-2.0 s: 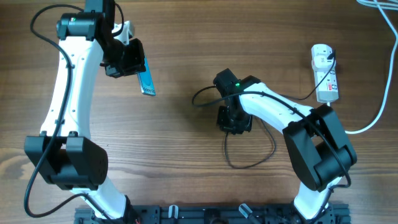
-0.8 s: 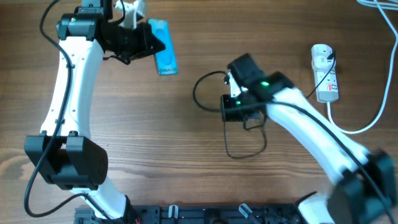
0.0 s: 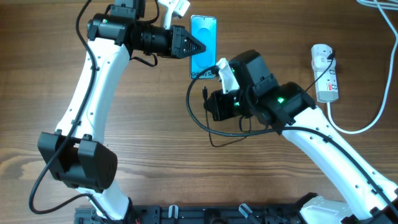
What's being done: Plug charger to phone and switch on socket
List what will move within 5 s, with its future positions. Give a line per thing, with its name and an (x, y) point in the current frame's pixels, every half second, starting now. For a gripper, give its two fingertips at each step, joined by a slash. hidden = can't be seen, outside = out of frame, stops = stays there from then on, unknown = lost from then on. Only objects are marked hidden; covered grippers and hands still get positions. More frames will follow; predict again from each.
robot's right gripper: (206, 105)/(206, 105) (203, 99)/(203, 99) (203, 99)/(203, 99) (203, 100)/(204, 100) (202, 100)/(202, 100) (205, 100)/(205, 100) (204, 100)/(205, 100) (204, 100)/(204, 100) (204, 99)/(204, 99) (204, 98)/(204, 98) (204, 95)/(204, 95)

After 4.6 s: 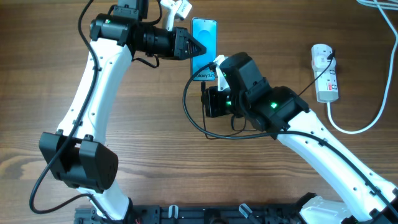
blue-screen smartphone: (204, 49) (204, 50) (198, 57) (195, 78) (203, 87) (208, 94) (208, 95) stops
black charger cable: (251, 110) (250, 111) (248, 113) (245, 116) (249, 116) stops
robot's left gripper: (205, 51)/(205, 51) (204, 50)/(204, 50) (204, 53)/(204, 53) (192, 82)/(192, 82) (205, 84)/(205, 84) (210, 91)/(212, 91) (209, 94)/(212, 93) (204, 96)/(210, 95) (199, 97)/(209, 95) (172, 69)/(201, 66) (133, 44)/(169, 40)
robot's right gripper: (204, 97)/(204, 97) (204, 95)/(204, 95) (201, 90)/(216, 87) (224, 98)/(255, 103) (226, 100)/(258, 105) (226, 100)/(258, 105) (227, 100)/(258, 105) (227, 101)/(259, 106) (228, 102)/(259, 107) (273, 88)/(304, 103) (330, 66)/(358, 87)

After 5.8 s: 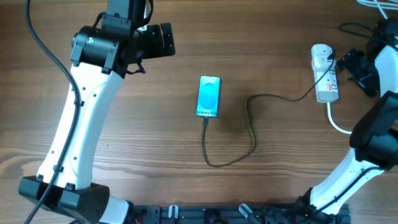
robot's right gripper: (345, 70)/(368, 91) (340, 71)/(362, 91) (339, 67)/(360, 87) (336, 71)/(357, 90) (333, 72)/(354, 92) (335, 73)/(356, 94) (323, 64)/(352, 86) (325, 94)/(360, 114) (323, 110)/(359, 130) (314, 118)/(348, 133) (296, 125)/(332, 124)

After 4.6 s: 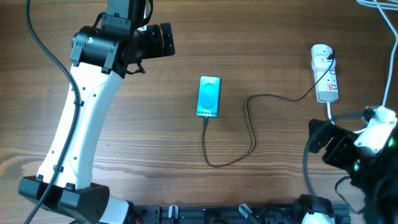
robot's left gripper: (132, 44)/(168, 40) (132, 44)/(168, 40) (132, 44)/(168, 40) (132, 44)/(168, 40) (132, 44)/(168, 40) (132, 44)/(168, 40) (132, 44)/(168, 40) (122, 82)/(158, 78) (113, 122)/(146, 120) (107, 122)/(138, 119) (102, 119)/(135, 117)
robot's right gripper: (311, 122)/(346, 134) (294, 124)/(329, 121) (282, 116)/(317, 109) (282, 114)/(318, 108) (285, 115)/(320, 112) stops

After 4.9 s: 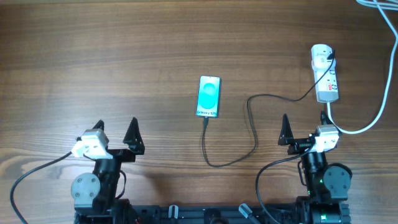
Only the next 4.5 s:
robot's left gripper: (102, 121)/(134, 119) (101, 112)/(134, 113) (100, 121)/(132, 118) (98, 120)/(132, 118) (94, 122)/(128, 118) stops

